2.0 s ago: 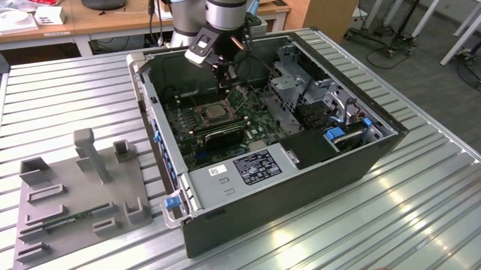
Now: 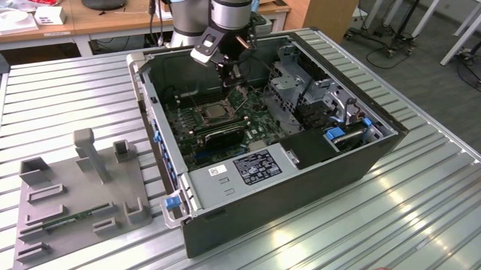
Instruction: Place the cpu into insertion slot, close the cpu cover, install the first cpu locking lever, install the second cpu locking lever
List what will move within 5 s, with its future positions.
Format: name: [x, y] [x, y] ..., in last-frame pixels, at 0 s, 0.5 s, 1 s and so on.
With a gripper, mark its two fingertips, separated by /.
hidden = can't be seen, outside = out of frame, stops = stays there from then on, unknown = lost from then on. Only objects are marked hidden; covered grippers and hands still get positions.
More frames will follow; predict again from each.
gripper: [227, 94]/[227, 93] [228, 93]/[228, 93] [228, 93]/[228, 93] [229, 93]/[229, 93] [230, 93]/[230, 93] [232, 92]/[231, 92] [234, 92]/[234, 92] [237, 91]/[237, 91] [241, 90]/[241, 90] [245, 89]/[245, 89] [248, 88]/[248, 88]

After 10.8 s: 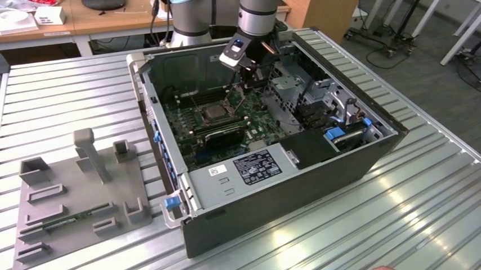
metal cpu locking lever: [240, 100] [239, 100] [237, 100] [234, 100] [233, 101] [232, 101] stops
gripper: [247, 94]/[247, 94] [244, 95]/[244, 95] [241, 96]/[241, 95] [237, 97]/[237, 96] [234, 97]/[234, 97] [230, 98]/[230, 98] [228, 99]/[228, 99] stops

